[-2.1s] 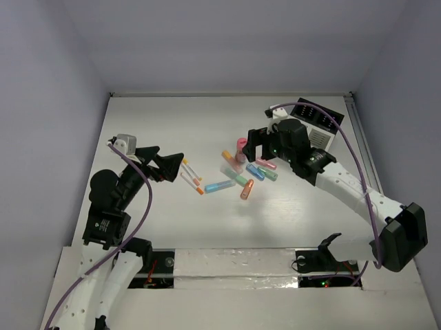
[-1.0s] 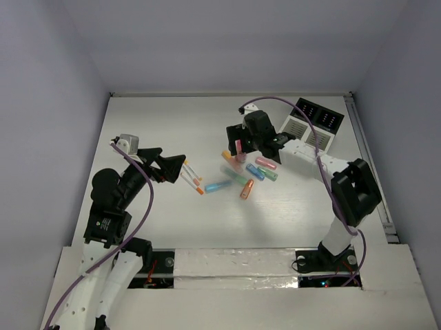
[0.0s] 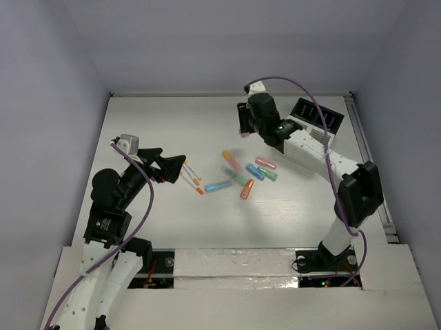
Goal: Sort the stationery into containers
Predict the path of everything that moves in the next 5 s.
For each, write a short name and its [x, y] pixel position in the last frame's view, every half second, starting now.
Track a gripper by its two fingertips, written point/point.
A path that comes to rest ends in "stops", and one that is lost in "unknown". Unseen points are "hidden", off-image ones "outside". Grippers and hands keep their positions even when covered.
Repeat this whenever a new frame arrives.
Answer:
pink-capped bottle: [245, 125] hidden [309, 98] [304, 105] [304, 112] stops
orange highlighter: [232, 161] [232, 161] [232, 161] [232, 161] [232, 161] [232, 161] [232, 161] [231, 157] [244, 140] [331, 89] [331, 113]
right gripper: [242, 132]/[250, 131] [287, 100]/[297, 102] [303, 99]/[313, 102] [298, 106]/[309, 109] [294, 112]/[309, 117] [273, 124]/[289, 127] [234, 153]/[245, 150] [228, 159]/[238, 155] [241, 141]/[247, 139] [326, 94]/[333, 98] [328, 110]/[334, 114]

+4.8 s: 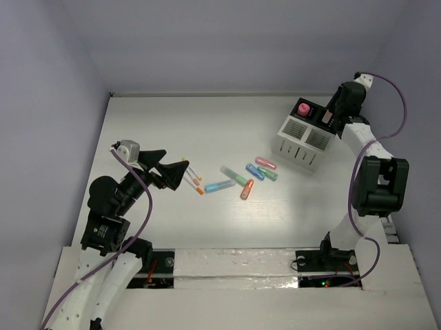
orange highlighter: [331, 111] [330, 118] [326, 120] [330, 124] [330, 124] [330, 124] hidden hidden hidden hidden hidden
green highlighter: [234, 176] [234, 176] [234, 176] [234, 176] [234, 176] [235, 174] [276, 137] [325, 93] hidden hidden hidden
right gripper: [327, 109]/[334, 113] [328, 112]/[334, 117] [308, 113]/[320, 124] [243, 141]/[255, 142] [228, 174]/[240, 168] [229, 172]/[237, 168] [270, 136]/[276, 137] [321, 98]/[328, 103] [329, 108]/[334, 113] [324, 113]/[330, 118] [311, 102]/[323, 110]

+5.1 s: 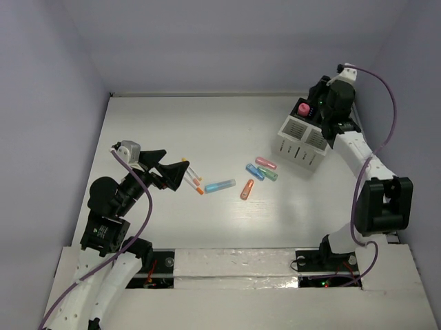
blue highlighter: [220, 186] [220, 186] [220, 186] [220, 185] [220, 181] [275, 113] [331, 93] hidden hidden hidden [330, 124]
right gripper: [308, 99]/[322, 107] [219, 173]/[233, 168] [220, 189]/[230, 180] [217, 190]/[223, 182] [218, 184]/[223, 179] [270, 125]/[277, 126] [322, 104]/[328, 109] [321, 110]/[328, 116] [318, 115]/[329, 123] [285, 136]/[297, 141] [254, 159]/[267, 159]

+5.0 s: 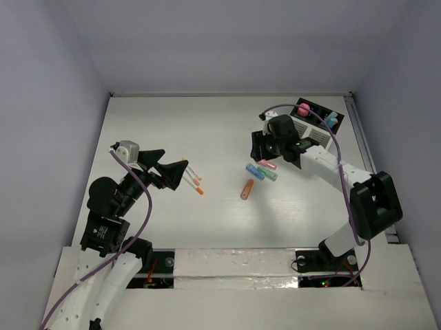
pink correction tape: [266, 163] [266, 163] [265, 163] [263, 160] [263, 159] [263, 159] [264, 151] [269, 120] [291, 119] [297, 129] hidden
right gripper: [254, 159]/[267, 159] [258, 165]/[270, 161] [257, 165]/[268, 160] [258, 157]/[265, 154] [258, 152]/[266, 149] [257, 154]/[266, 150] [260, 151]/[267, 148] [266, 125]/[272, 125] [288, 120]/[294, 122] [290, 130]/[298, 132] [278, 141]/[291, 143]

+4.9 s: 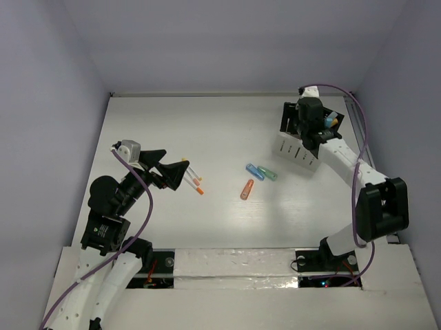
green correction tape: [267, 173] [267, 173] [267, 173] [267, 173] [267, 165] [280, 137] [291, 124] hidden hidden hidden hidden
right gripper: [282, 131]/[295, 134] [267, 169]/[280, 167] [263, 179]/[276, 176] [264, 177]/[273, 174] [265, 169]/[271, 167] [277, 140]/[283, 141] [288, 127]/[294, 129] [286, 131]/[297, 134] [264, 149]/[277, 150] [251, 167]/[264, 165] [250, 171]/[259, 169]

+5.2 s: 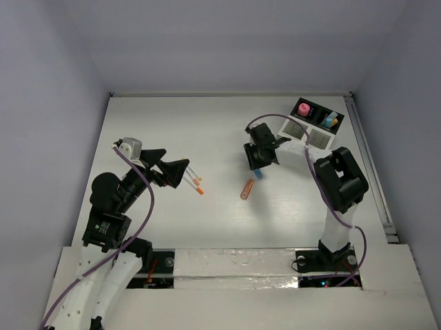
blue correction tape: [256, 170] [258, 158] [280, 123] [293, 126] [291, 133] stops
orange correction tape: [247, 190] [247, 190] [247, 190] [247, 190] [247, 190] [247, 190] [246, 189] [244, 188] [256, 170] [285, 128] hidden
right gripper: [252, 169]/[258, 167] [255, 159]/[262, 157] [276, 126]/[283, 127] [288, 125]/[297, 128] [273, 144]/[285, 146] [245, 177]/[258, 176] [240, 197]/[252, 195] [238, 192]/[247, 190] [252, 174]/[259, 174] [280, 132]/[287, 134] [290, 126]/[296, 129]

